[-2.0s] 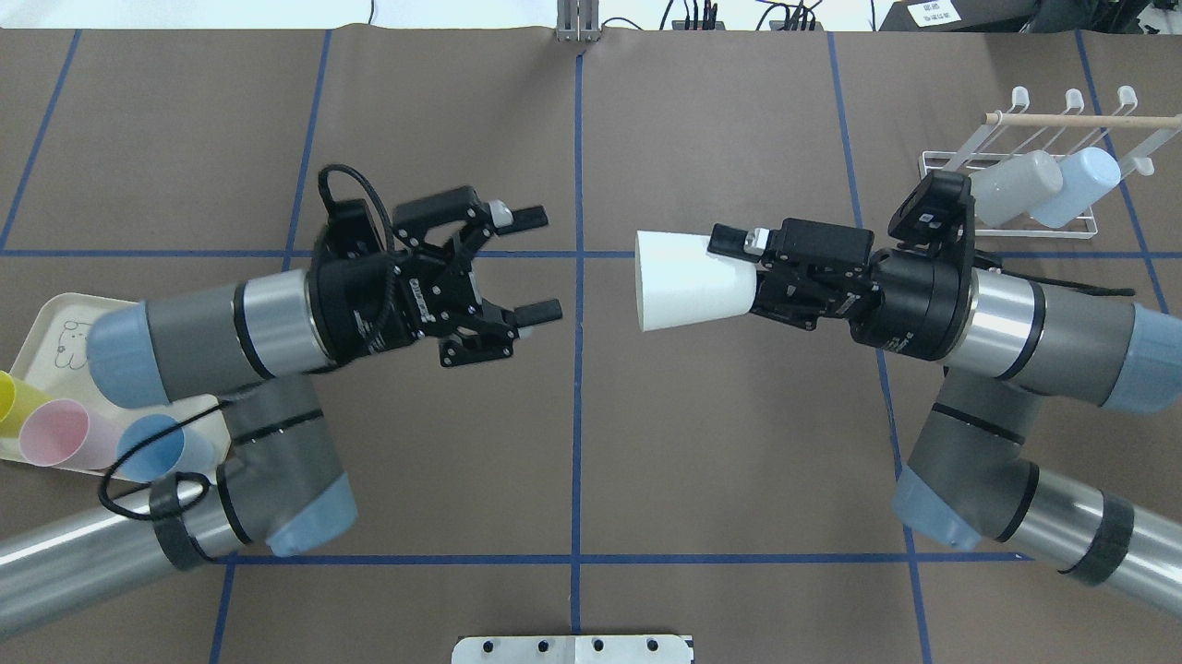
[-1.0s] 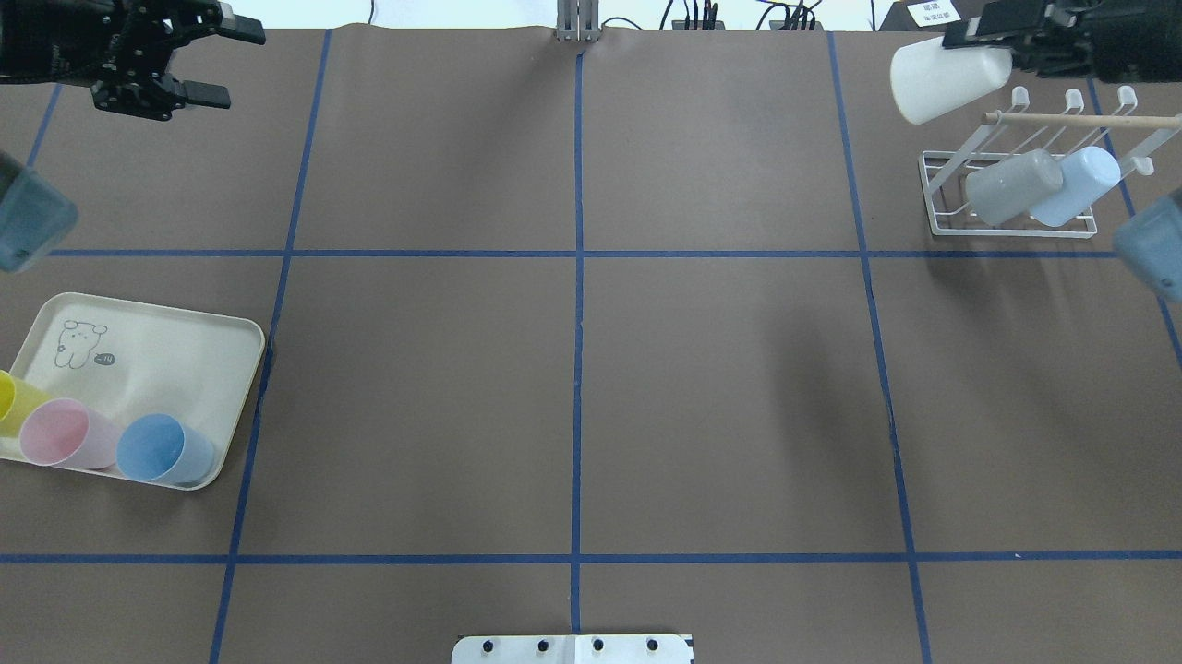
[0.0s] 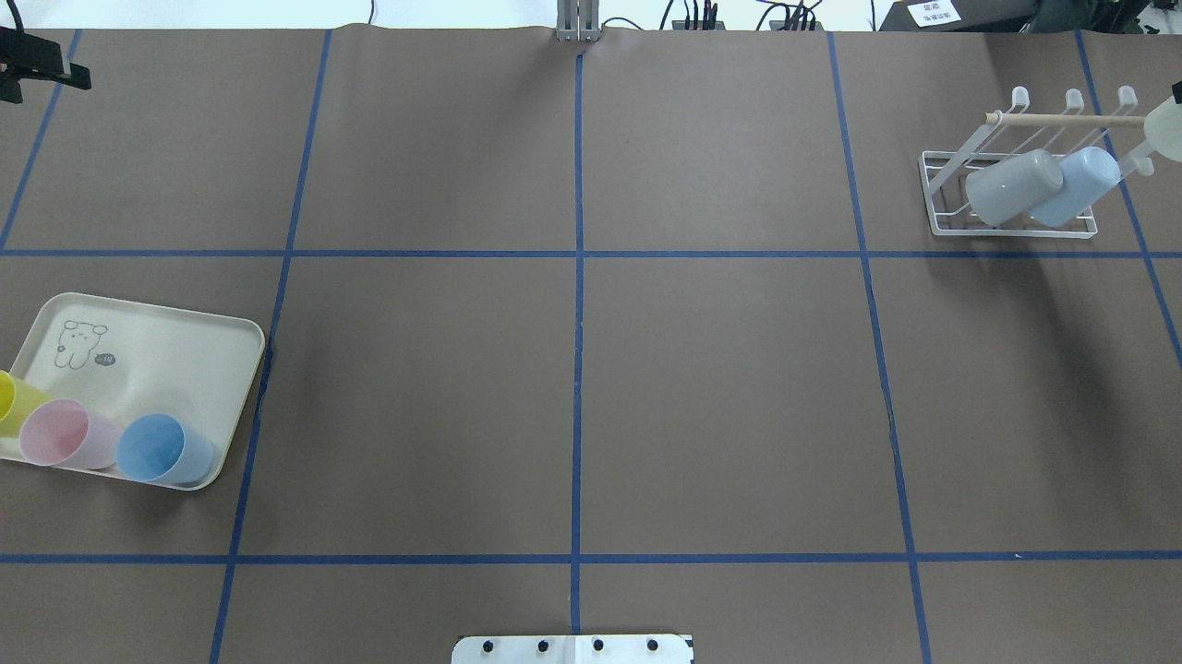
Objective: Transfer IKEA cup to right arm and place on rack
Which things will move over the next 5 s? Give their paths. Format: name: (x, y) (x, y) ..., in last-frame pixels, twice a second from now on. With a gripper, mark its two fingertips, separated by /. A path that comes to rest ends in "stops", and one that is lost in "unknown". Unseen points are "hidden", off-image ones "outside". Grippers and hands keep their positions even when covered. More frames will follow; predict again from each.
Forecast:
white cup: (1180, 122) (1175, 135) (1171, 148) (1167, 153) (1163, 158) (1157, 164) (1138, 178) (1130, 186) stops
robot's left gripper: (22, 92)/(86, 80) (4, 104)/(70, 94) outside/(65, 100) outside/(64, 100) outside/(65, 100) outside/(65, 98) outside/(56, 108) outside/(7, 179) outside outside outside
robot's right gripper: (1179, 92)/outside (1176, 109)/outside (1161, 116)/outside (1148, 126)/outside (1144, 133)/outside (1141, 136)/outside (1131, 144)/outside (1122, 136)/outside (1097, 110)/(1171, 101) (1059, 105)/(1132, 101) (1039, 115)/(1110, 114)

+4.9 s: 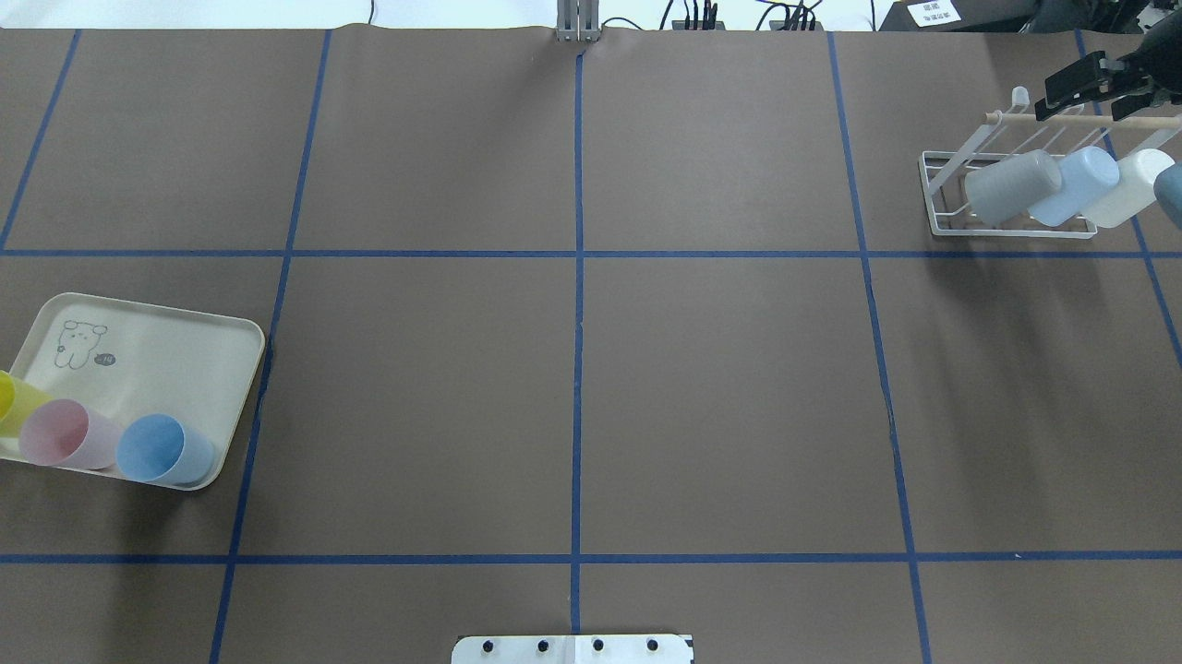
yellow cup: (11, 406) (11, 406) (11, 406) (15, 352) (21, 281) (125, 239) (252, 205) (445, 233) (575, 269) (568, 266) (586, 276)
robot's left gripper: outside outside outside outside outside (55, 214)/(57, 213) (261, 225)/(262, 224) (477, 270)/(478, 269) (550, 315)/(550, 313) (540, 308)/(540, 306) (556, 317)/(556, 314)
robot's right gripper: (1041, 113)/(1112, 112) (1036, 117)/(1107, 118) (1029, 119)/(1099, 121) (988, 124)/(1057, 132) (939, 135)/(1008, 150) (854, 160)/(922, 188) (784, 164)/(834, 210) (744, 192)/(768, 243) (687, 242)/(687, 292) (654, 225)/(643, 291) (632, 231)/(622, 299)

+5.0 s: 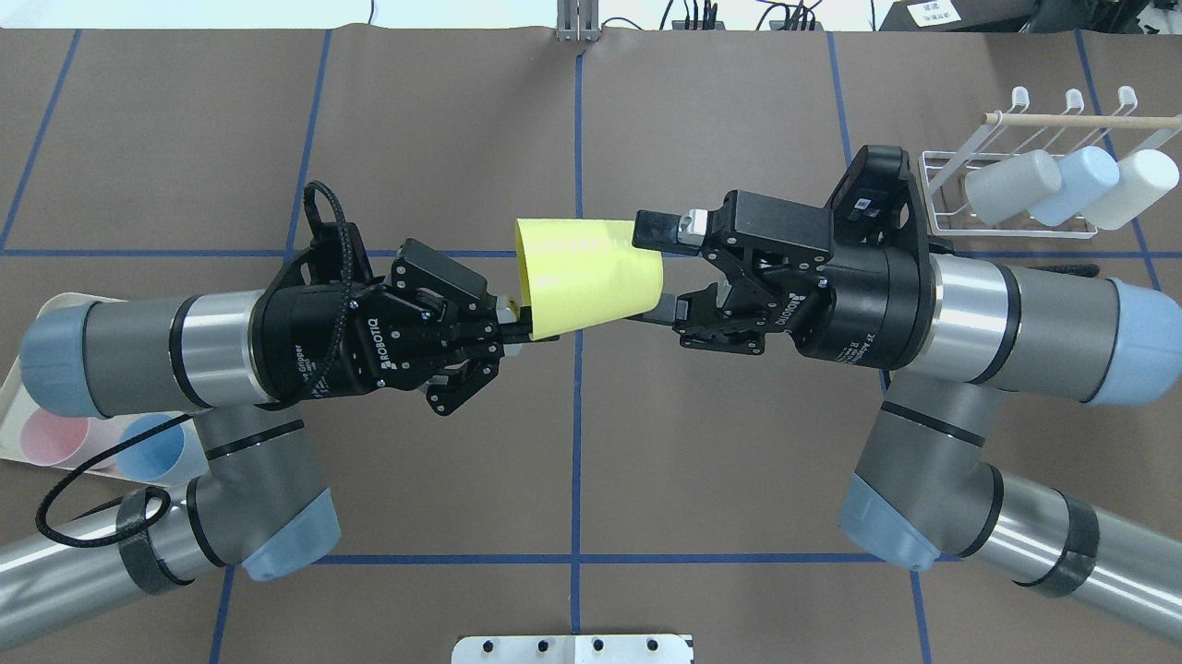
yellow cup: (587, 277) (605, 300) (602, 301) (612, 275) (671, 221) (771, 162) (901, 83) (1007, 26) (1036, 38) (1038, 62) (1036, 74)
robot's left gripper: (559, 321)/(559, 318) (578, 349)/(577, 347) (579, 344)/(576, 328) (508, 274)/(490, 188) (327, 203)/(350, 145) (155, 140)/(197, 110) (62, 170)/(117, 155) (15, 213)/(73, 205) (6, 218)/(64, 211) (3, 222)/(61, 215) outside/(53, 228)
robot's right gripper: (631, 231)/(621, 299) (620, 234)/(611, 299) (608, 247)/(603, 296) (617, 222)/(612, 268) (671, 194)/(687, 222) (753, 126)/(793, 140) (901, 36)/(950, 33) outside (1010, 19)/(1055, 13) (1016, 46)/(1060, 40) (1010, 64)/(1054, 57)

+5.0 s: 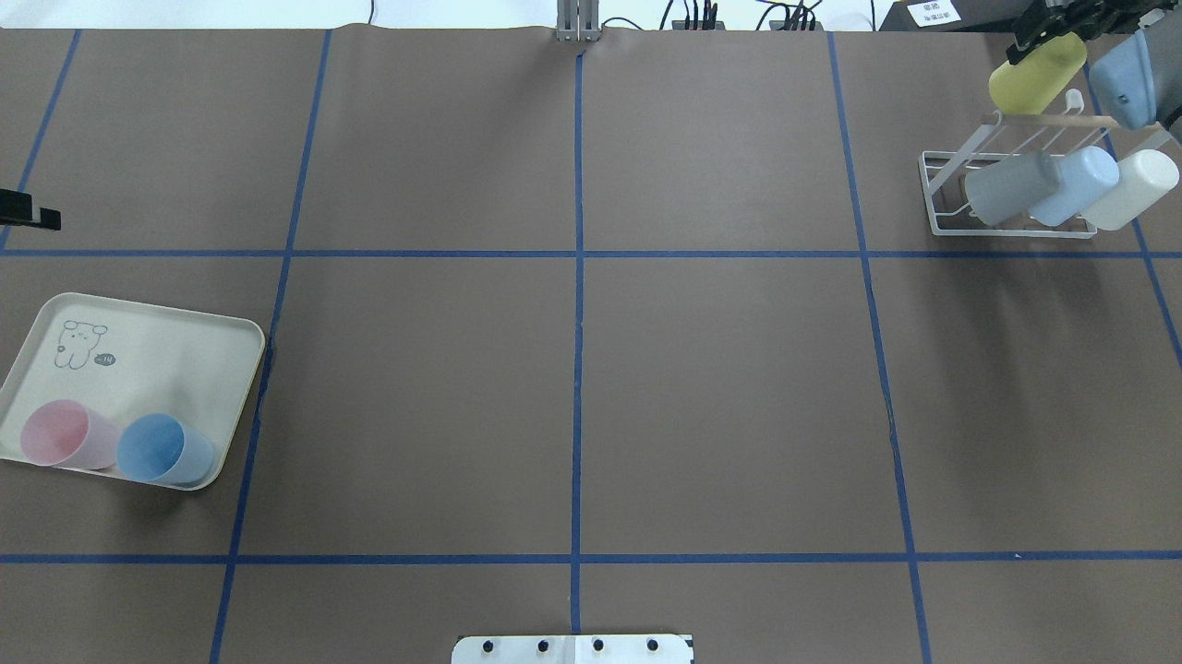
yellow cup: (1036, 74) (1011, 104) (1001, 116) (1001, 116) (1001, 116) (1001, 116) (1001, 116) (1001, 116) hidden hidden (1001, 116)
pink cup: (70, 435) (70, 435) (70, 435) (70, 435) (70, 435) (66, 442) (45, 380) (88, 270) (216, 200) (385, 177) (493, 186)
robot's left gripper: outside/(52, 230) outside/(35, 271) outside/(31, 339) outside/(20, 414) outside/(52, 437) (37, 447)/(58, 448) outside (51, 284)/(53, 283) (191, 220)/(193, 219) (363, 210)/(365, 207) (504, 231)/(505, 228)
robot's right gripper: (1010, 65)/(1053, 59) (991, 80)/(1049, 71) (980, 65)/(1042, 55) (974, 45)/(1039, 37) (978, 50)/(1043, 43) (981, 54)/(1046, 47) (969, 39)/(1036, 39) (917, 73)/(983, 92) (874, 121)/(930, 154) (826, 156)/(871, 203) (799, 138)/(845, 194)

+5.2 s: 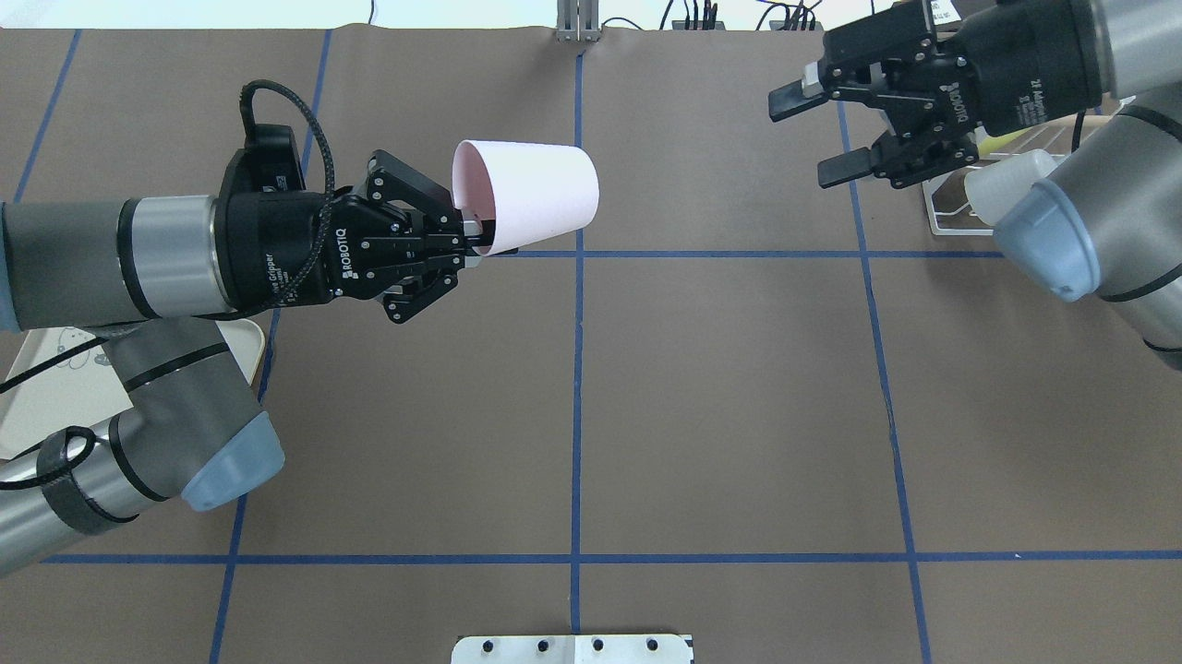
pink cup: (524, 194) (526, 192) (493, 180) (488, 201) (500, 227) (520, 264) (528, 265) (526, 262) (538, 223) (584, 148) (697, 56)
robot's left gripper: (517, 236)/(517, 233) (519, 231)/(519, 228) (491, 232)/(490, 228) (497, 267)/(496, 262) (514, 305)/(513, 300) (523, 319)/(522, 314) (529, 319)/(527, 314) (528, 315)/(526, 311) (506, 327)/(487, 253) (345, 215)/(320, 105) (223, 152)/(232, 73)
robot's right gripper: (772, 117)/(819, 178) (677, 110)/(716, 183) (613, 168)/(646, 243) (576, 190)/(598, 267) (552, 192)/(569, 270) (540, 191)/(559, 270) (530, 200)/(549, 274) (523, 210)/(540, 274) (525, 201)/(539, 261) (591, 91)/(598, 158) (679, 20)/(710, 66)

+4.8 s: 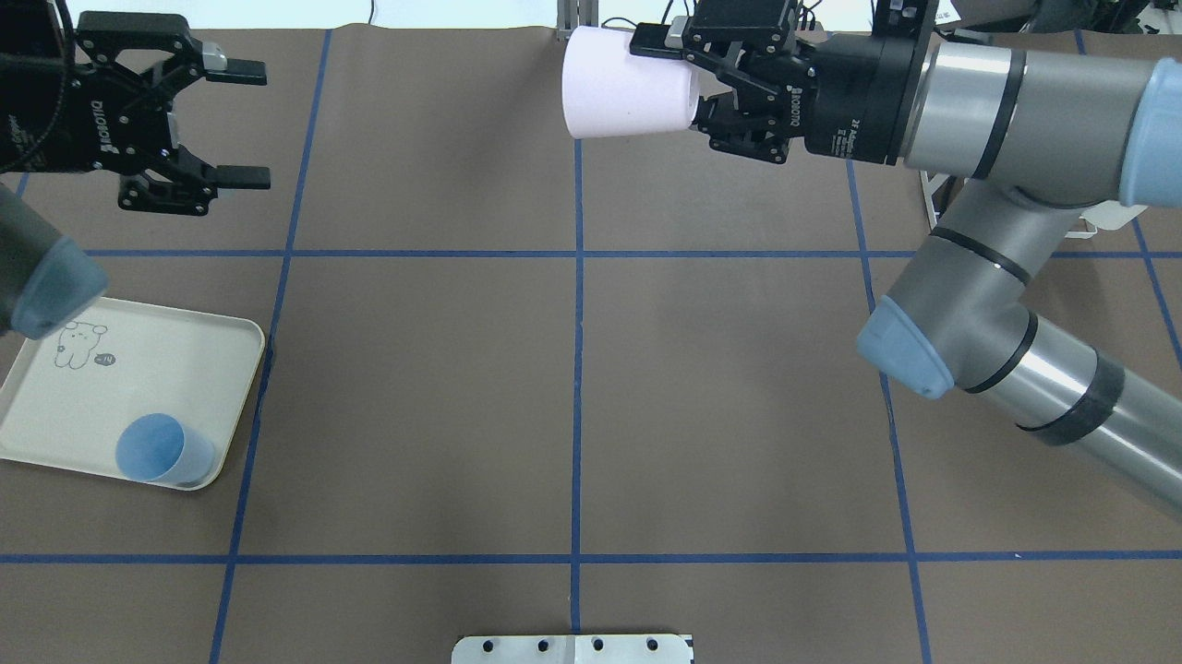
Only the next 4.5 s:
pink cup: (630, 83) (767, 27) (941, 9) (1055, 3) (1086, 15) (1089, 47) (1091, 66) (1099, 78) (1098, 89) (1095, 100)
robot's left gripper: (273, 175)/(269, 80) (186, 159)/(211, 100) (105, 170)/(152, 142) (43, 190)/(104, 177) (25, 195)/(93, 185) stops
robot's right gripper: (631, 44)/(648, 103) outside/(802, 24) outside outside outside (1065, 37)/(1114, 26) (1069, 52)/(1117, 42) (1076, 66)/(1124, 56) (1081, 78)/(1129, 69) (1063, 91)/(1117, 80)

